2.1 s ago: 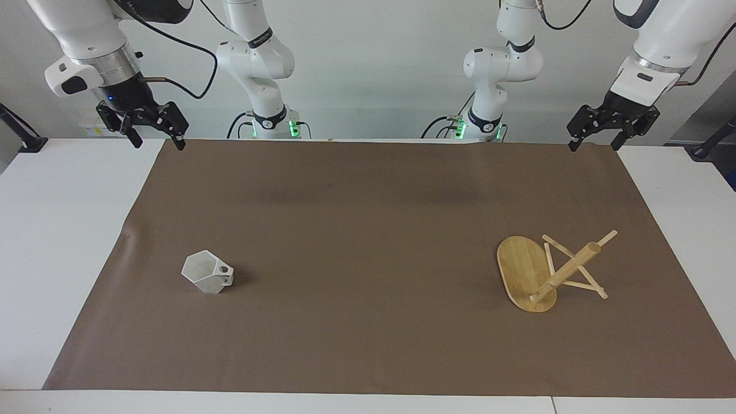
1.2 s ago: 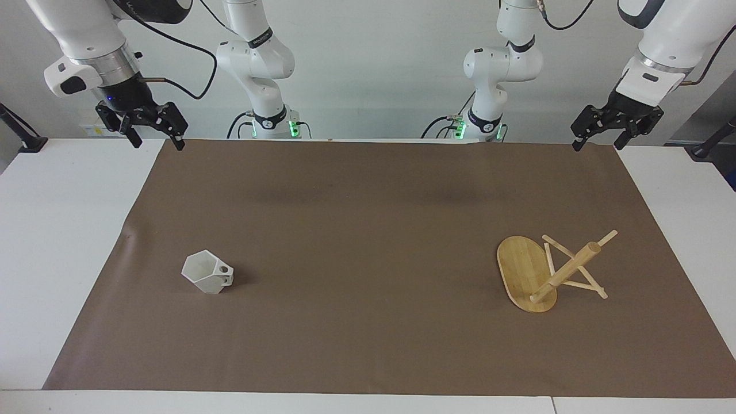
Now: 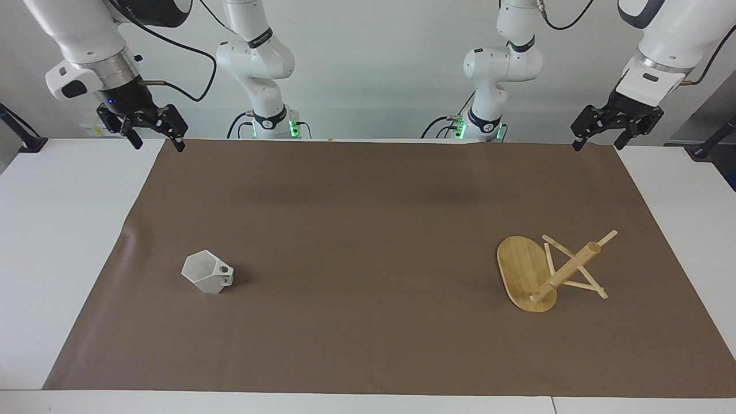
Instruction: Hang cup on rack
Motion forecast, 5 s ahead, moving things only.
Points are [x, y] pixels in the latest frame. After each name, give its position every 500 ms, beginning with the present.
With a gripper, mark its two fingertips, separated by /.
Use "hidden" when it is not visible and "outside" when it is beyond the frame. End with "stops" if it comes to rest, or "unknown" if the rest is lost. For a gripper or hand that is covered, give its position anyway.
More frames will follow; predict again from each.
robot's right gripper: [141, 146]/[180, 149] [139, 150]/[179, 153] [139, 184]/[178, 187] [149, 232]/[185, 236] [154, 258]/[189, 261] [158, 263]/[193, 265] [160, 269]/[195, 270] [162, 269]/[195, 270] [174, 272]/[198, 272] [179, 273]/[194, 273] [183, 273]/[190, 273]

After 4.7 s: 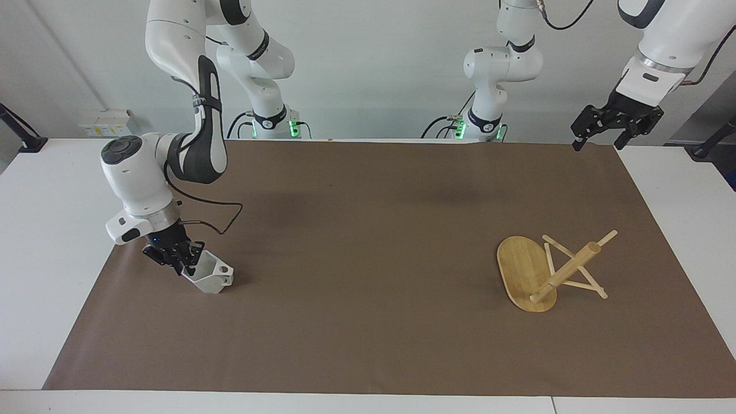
white hexagonal cup: [208, 271] [208, 271] [209, 272] [217, 273] [248, 272] [302, 259] [360, 240] [400, 217] [431, 193] [455, 177] [466, 168]
robot's left gripper: [578, 148]/[617, 146] [578, 148]/[617, 146] [572, 144]/[613, 146] [574, 144]/[614, 146] [573, 143]/[612, 145] [562, 144]/[600, 145] [549, 141]/[576, 133] [546, 139]/[552, 118] [539, 156]/[530, 130] [525, 182]/[507, 153] [511, 194]/[493, 163]
robot's right gripper: [181, 273]/[193, 273] [185, 273]/[189, 273] [186, 274]/[188, 274] [192, 274]/[194, 274] [220, 275]/[222, 275] [278, 266]/[279, 266] [338, 245]/[339, 244] [375, 224]/[377, 224] [407, 201]/[408, 200] [428, 187]/[430, 186] [441, 179]/[443, 178]

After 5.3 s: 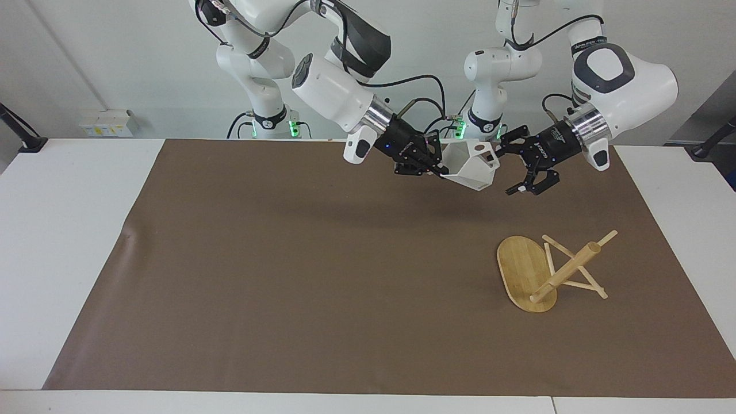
white hexagonal cup: [469, 164] [471, 162] [471, 162] [471, 162] [472, 163] [474, 164] [482, 183] [497, 208] [503, 226] [511, 236] [518, 241]
robot's left gripper: [507, 193]/[490, 161] [492, 189]/[477, 158] [487, 189]/[474, 158] [485, 188]/[473, 161] [483, 187]/[473, 164] [484, 187]/[475, 164] [499, 199]/[484, 177] [515, 218]/[495, 197] [520, 231]/[498, 212] [526, 240]/[503, 222] [530, 242]/[507, 226]
robot's right gripper: [445, 176]/[446, 174] [448, 173]/[449, 172] [448, 173]/[449, 172] [448, 173]/[449, 172] [446, 174]/[451, 171] [436, 180]/[457, 164] [426, 185]/[456, 162] [416, 194]/[446, 172] [361, 231]/[392, 217] [301, 241]/[332, 235] [239, 237]/[273, 237]

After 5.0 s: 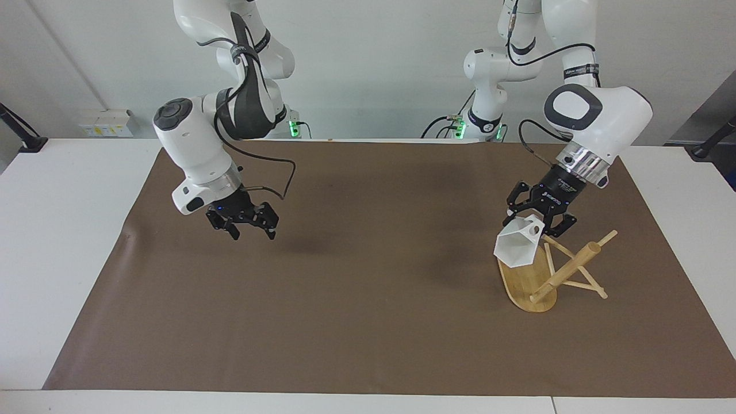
white hexagonal cup: [519, 241] [523, 245] [529, 248] [534, 250] [539, 252] [542, 256] [548, 266] stops
robot's left gripper: [530, 242]/[507, 226] [533, 245]/[509, 230] [536, 246]/[512, 232] [539, 248]/[516, 235] [542, 248]/[518, 237] [544, 249]/[520, 237] [556, 246]/[524, 231] [576, 223]/[540, 206] [591, 206]/[555, 183] [604, 195]/[584, 170] [600, 184]/[607, 165]
robot's right gripper: [238, 237]/[271, 237] [201, 229]/[236, 232] [186, 212]/[222, 216] [172, 192]/[209, 197] [157, 169]/[196, 175] [152, 164]/[191, 170] [144, 164]/[184, 171] [156, 165]/[197, 171] [157, 165]/[198, 171] [137, 169]/[178, 177] [143, 168]/[183, 175]

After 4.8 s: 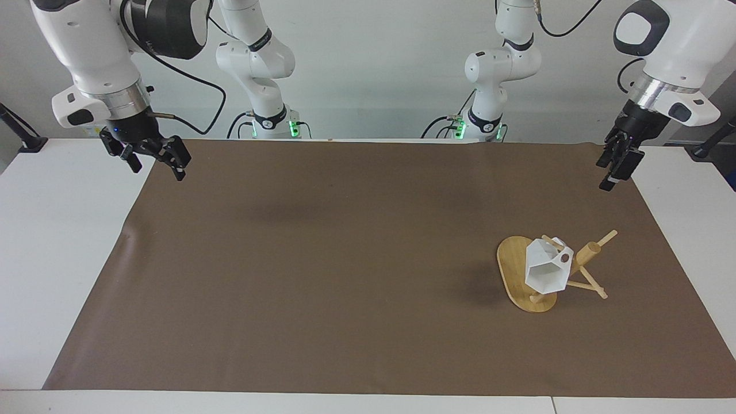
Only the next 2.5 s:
robot's left gripper: [605, 188]/[602, 166] [585, 178]/[610, 166] [571, 158]/[609, 153] [565, 150]/[605, 147] stops
robot's right gripper: [139, 170]/[180, 177] [143, 159]/[183, 166] [140, 154]/[180, 161] stops

